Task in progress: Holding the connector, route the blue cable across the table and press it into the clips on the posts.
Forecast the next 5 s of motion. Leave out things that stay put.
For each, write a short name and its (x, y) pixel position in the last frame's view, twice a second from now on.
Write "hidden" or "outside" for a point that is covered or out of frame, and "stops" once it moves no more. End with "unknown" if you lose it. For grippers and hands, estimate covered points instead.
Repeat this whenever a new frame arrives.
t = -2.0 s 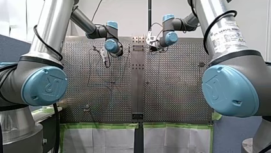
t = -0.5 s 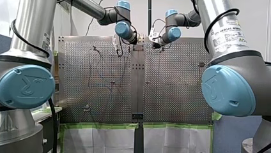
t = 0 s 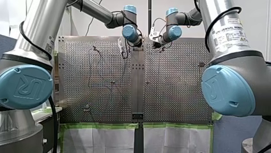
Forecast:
robot's left gripper: (140, 42) (138, 42) (140, 47) (140, 50) (139, 50) (141, 56) (140, 62) (140, 72) (139, 85) (141, 83) (141, 85)
robot's right gripper: (154, 45) (154, 45) (154, 45) (154, 45) (154, 46) (154, 52) (156, 61) (162, 68) (161, 79) (162, 83) (164, 82)

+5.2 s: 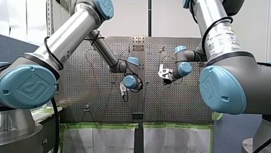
robot's left gripper: (141, 85) (140, 83) (138, 85) (139, 79) (139, 82) (139, 82) (142, 79) (149, 78) (154, 80) (157, 87) (159, 87)
robot's right gripper: (164, 81) (166, 83) (168, 81) (171, 81) (170, 81) (169, 81) (170, 81) (172, 81) stops

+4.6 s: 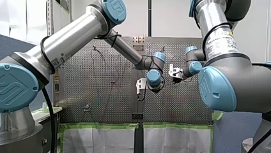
robot's left gripper: (157, 88) (160, 85) (161, 81) (159, 83) (160, 83) (159, 82) (159, 71) (159, 61) (158, 55) (157, 52) (161, 54)
robot's right gripper: (173, 80) (174, 81) (174, 81) (174, 81) (174, 81) (174, 80) (173, 66) (173, 57) (172, 51) (172, 47) (172, 47)

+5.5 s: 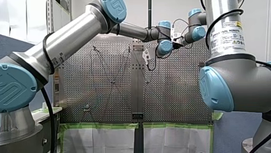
robot's left gripper: (158, 53) (157, 52) (154, 55) (156, 56) (156, 57) (160, 56) (157, 48) (153, 40) (153, 31) (149, 23) (149, 35)

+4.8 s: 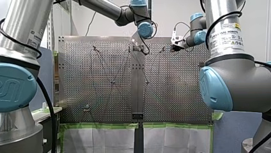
robot's left gripper: (148, 29) (149, 40) (148, 46) (145, 53) (142, 59) (138, 65) (125, 74) (114, 81) (110, 85) stops

